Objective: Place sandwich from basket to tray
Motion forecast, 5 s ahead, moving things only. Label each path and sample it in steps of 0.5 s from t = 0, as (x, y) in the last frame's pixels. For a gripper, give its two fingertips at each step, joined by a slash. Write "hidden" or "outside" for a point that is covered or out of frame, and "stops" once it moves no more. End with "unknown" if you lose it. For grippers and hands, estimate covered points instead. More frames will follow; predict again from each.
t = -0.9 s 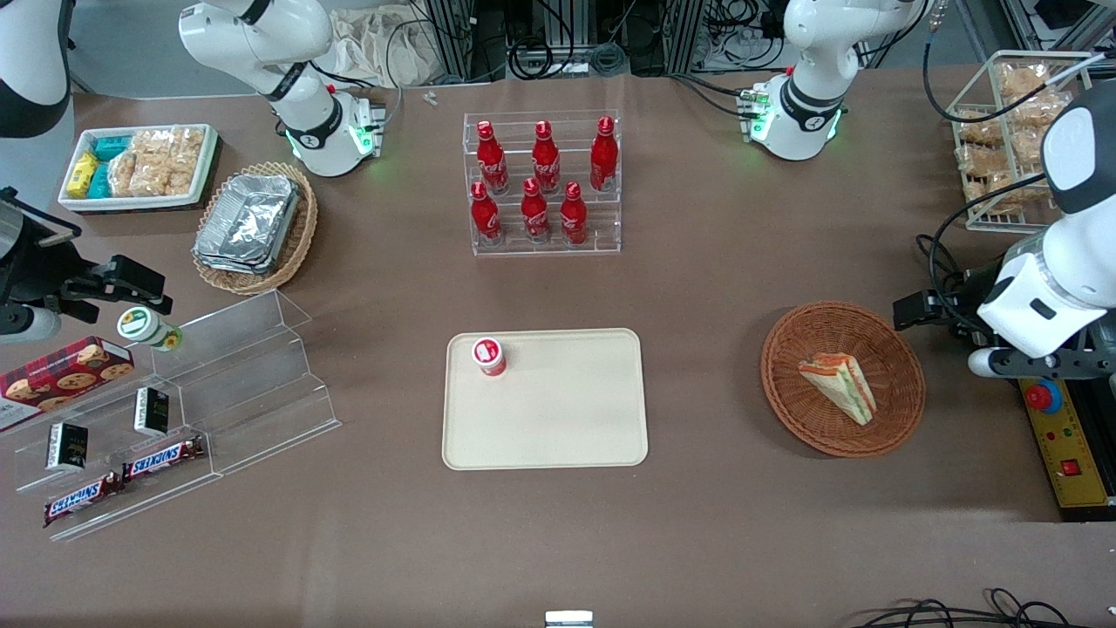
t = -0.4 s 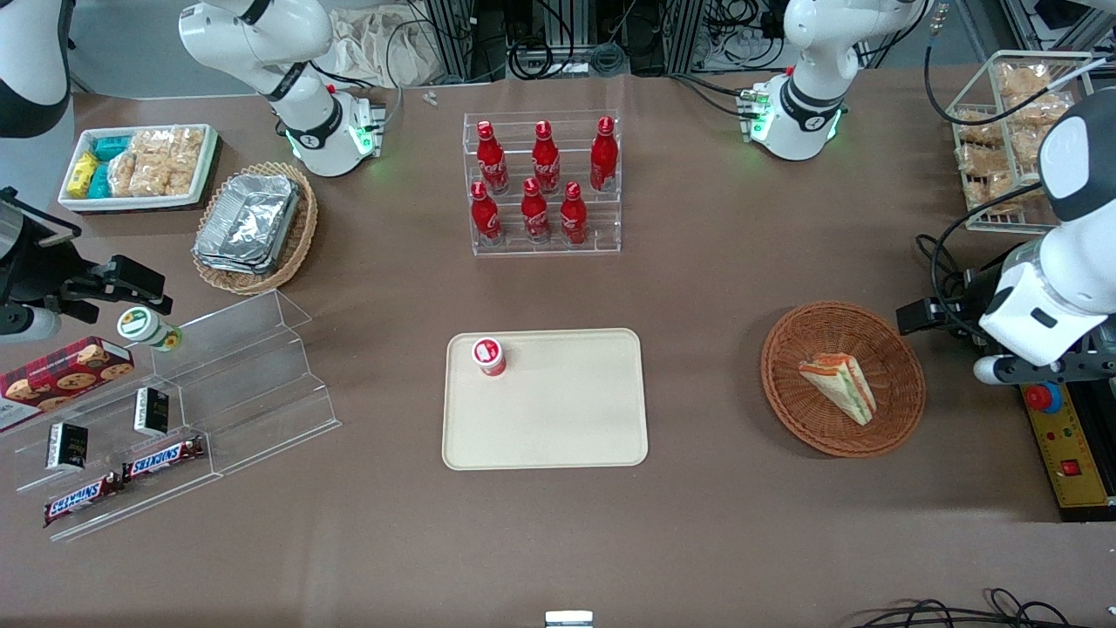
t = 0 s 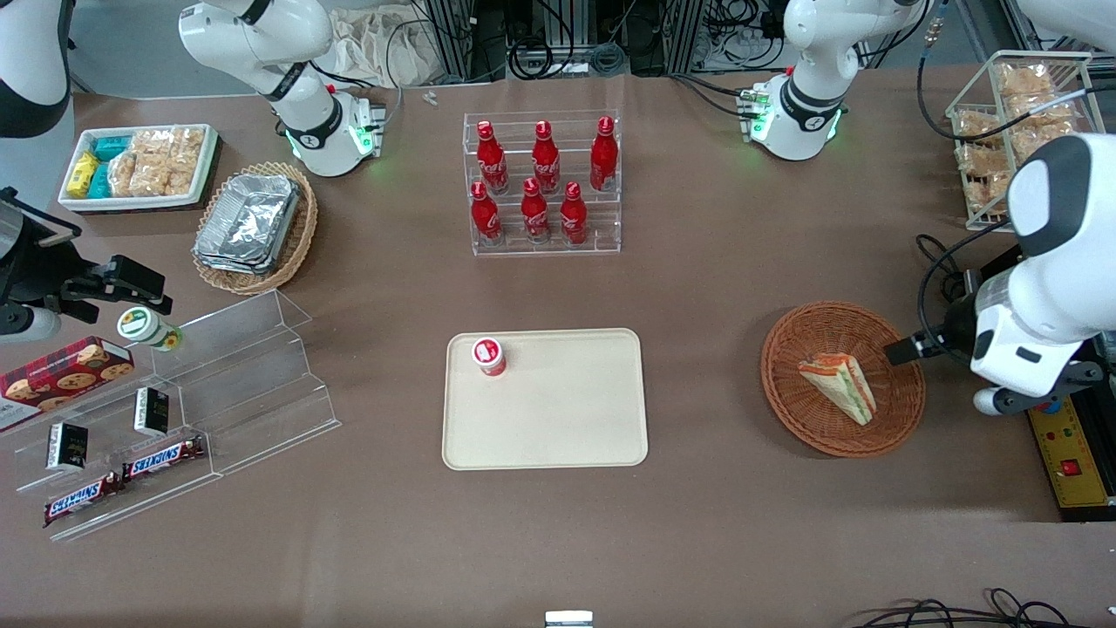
wrapped triangular sandwich: (840, 386) (840, 386) (840, 386) (840, 386) (842, 386) (847, 387) (853, 377) (820, 360) (795, 352) hidden hidden
gripper: (890, 360)/(945, 340) (853, 387)/(891, 355) (833, 391)/(866, 359) (833, 392)/(865, 359) (828, 399)/(853, 369) (836, 400)/(846, 386) (853, 383)/(860, 375) (837, 366)/(845, 357) (728, 362)/(739, 358) (633, 376)/(643, 375) (610, 378)/(620, 377)

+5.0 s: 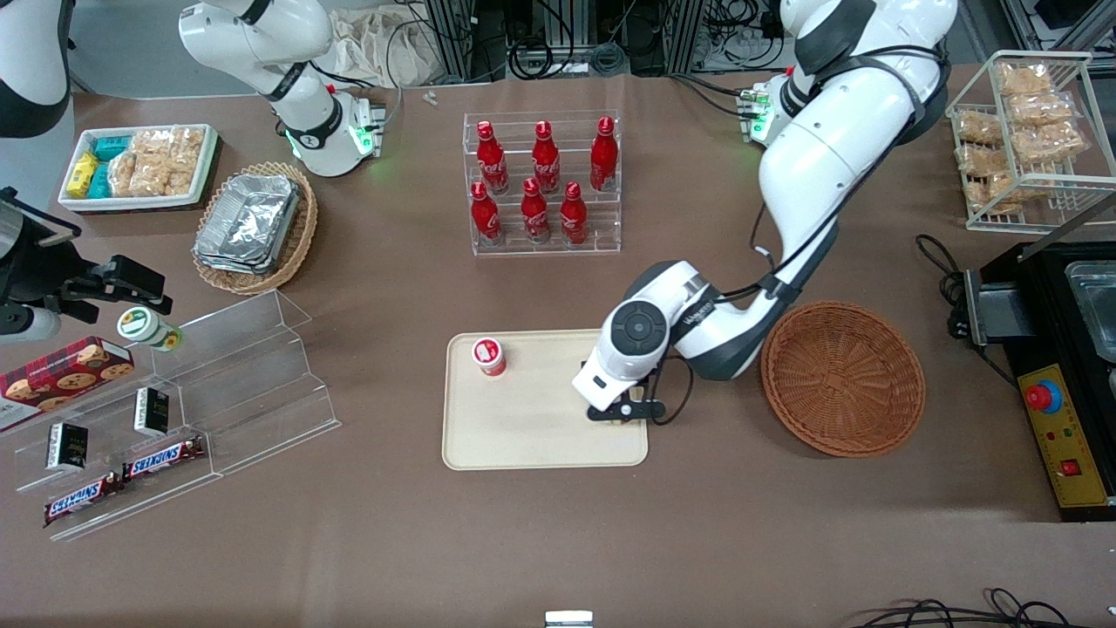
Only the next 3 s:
gripper: (610, 377)/(619, 377) (604, 376)/(620, 375) (611, 400)/(658, 394) (690, 394)/(746, 386) (799, 359)/(859, 353) (842, 347)/(904, 341) (865, 347)/(928, 339)

